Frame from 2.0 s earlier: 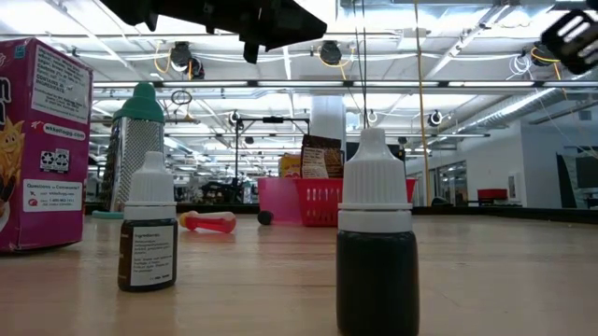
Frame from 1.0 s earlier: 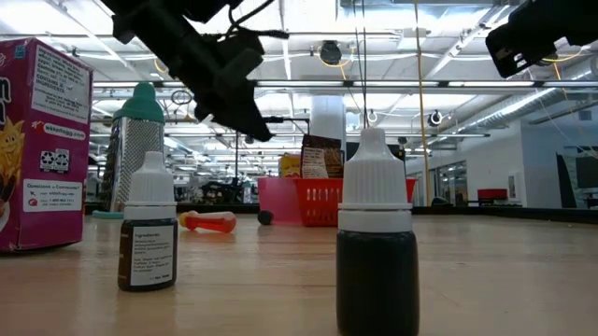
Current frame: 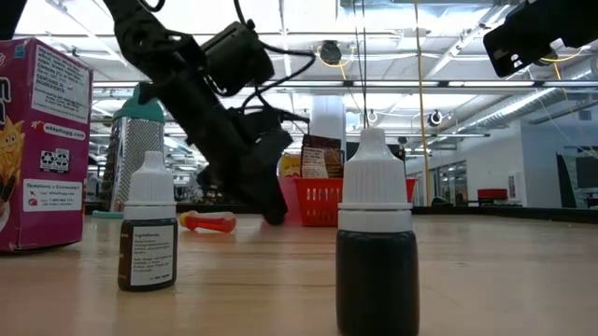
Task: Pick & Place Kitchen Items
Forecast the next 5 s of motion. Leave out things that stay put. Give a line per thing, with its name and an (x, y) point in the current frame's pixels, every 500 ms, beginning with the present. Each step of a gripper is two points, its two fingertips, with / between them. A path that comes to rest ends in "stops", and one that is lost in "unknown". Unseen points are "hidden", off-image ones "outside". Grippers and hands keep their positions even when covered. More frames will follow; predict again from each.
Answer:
dark dropper bottle with white cap: (273, 217) (281, 217) (276, 217) (296, 157) (323, 83) (354, 22) (401, 12) (414, 20) stops
robot's left gripper: (271, 212)/(286, 211) (264, 226)/(277, 229) (267, 229)/(270, 230) (239, 167)/(241, 167) (307, 51)/(310, 47) (348, 28)/(351, 21) (395, 20)/(399, 12) (409, 27)/(414, 20) (410, 27)/(414, 21) (409, 29)/(414, 22) (399, 64)/(408, 54)
robot's right gripper: (505, 39)/(489, 51) (505, 48)/(489, 60) (504, 39)/(487, 52) (501, 33)/(484, 46) (458, 32)/(447, 44) (444, 19)/(435, 31) (430, 21)/(422, 33) (419, 20)/(409, 36) (411, 26)/(402, 41) (408, 30)/(405, 36) (410, 27)/(406, 33)

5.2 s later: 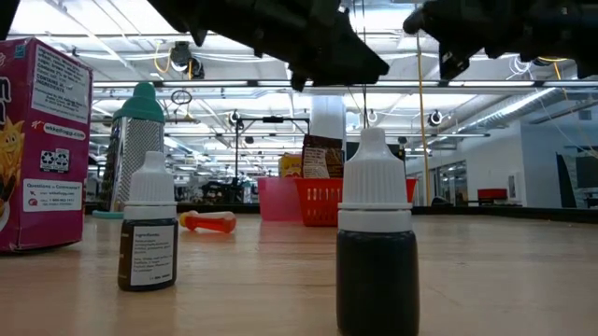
robot's left gripper: (379, 75)/(388, 67) (358, 85)/(365, 78) (354, 92)/(362, 85) (354, 92)/(361, 85) (354, 92)/(361, 85) (348, 103)/(355, 97) (288, 162)/(287, 164) (222, 191)/(210, 195) (212, 194)/(198, 198) (220, 199)/(206, 202) (221, 200)/(206, 204)
robot's right gripper: (420, 20)/(415, 27) outside outside outside outside outside outside outside (590, 111)/(560, 127) (585, 110)/(555, 125) (585, 110)/(555, 125)

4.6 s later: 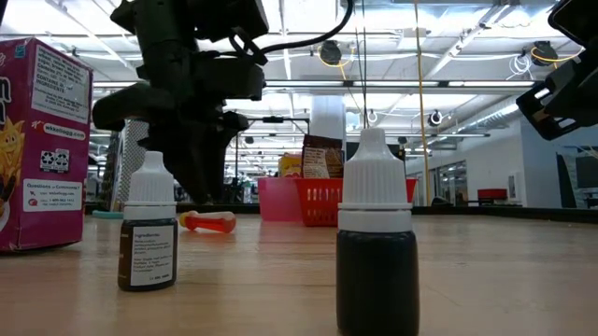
red bottle with yellow cap: (208, 221) (208, 221) (208, 221) (209, 221) (209, 221) (217, 213) (262, 165) (346, 59) (398, 1) stops
robot's left gripper: (219, 201)/(205, 205) (221, 200)/(206, 204) (227, 215)/(213, 221) (223, 225)/(209, 232) (221, 226)/(212, 230) (218, 226)/(217, 227) (272, 171)/(271, 171) (376, 42)/(377, 41) outside stops
robot's right gripper: (584, 110)/(555, 125) (585, 110)/(555, 125) (585, 109)/(555, 124) (584, 98)/(553, 114) (584, 99)/(553, 114) (584, 99)/(553, 114) (584, 99)/(553, 114) (577, 25)/(541, 45) (480, 1)/(467, 14) outside outside

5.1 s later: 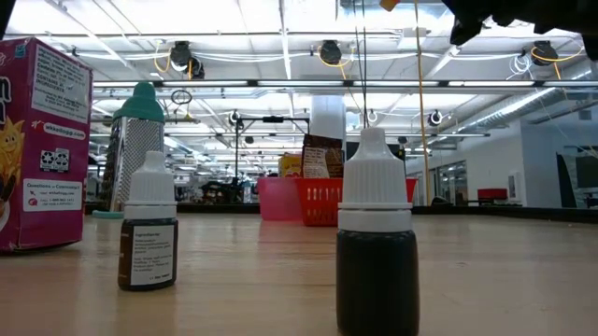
robot's left gripper: outside outside outside outside outside outside (367, 20)/(368, 17) stops

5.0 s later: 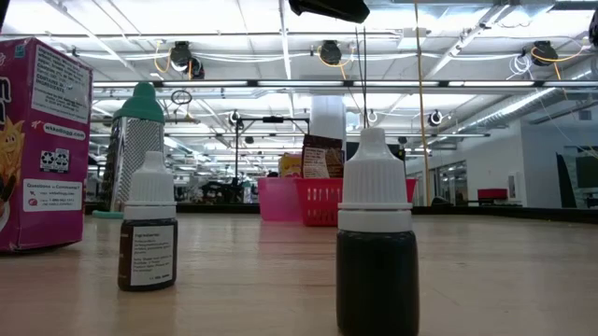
robot's left gripper: (366, 19)/(368, 16) (366, 19)/(368, 16) (353, 36)/(354, 33) (291, 51)/(286, 44) (204, 16)/(192, 2) (102, 2)/outside (76, 15)/outside (97, 51)/outside (103, 62)/(37, 32) (74, 111)/(3, 101) (58, 138)/outside

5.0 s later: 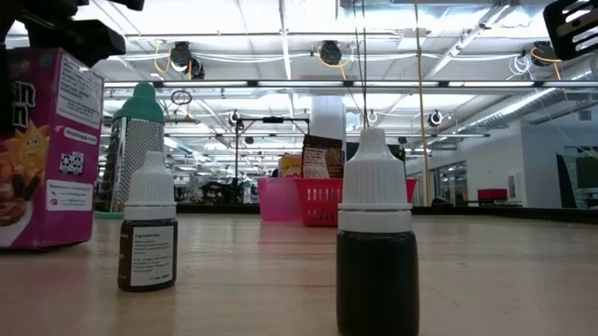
purple Raisin Bran cereal box: (40, 149) (47, 152) (121, 136) (195, 120) (253, 119) (281, 120) (289, 143) (291, 154) (291, 156) (292, 164) (293, 174)
robot's left gripper: (58, 138)/outside (56, 140)/(18, 141) (127, 131)/(105, 131) (214, 104)/(206, 105) (255, 113)/(251, 115) (282, 113)/(281, 116) (291, 134)/(291, 137) (294, 144)/(295, 147) (294, 143)/(296, 148) (290, 141)/(295, 149) (268, 141)/(269, 143)

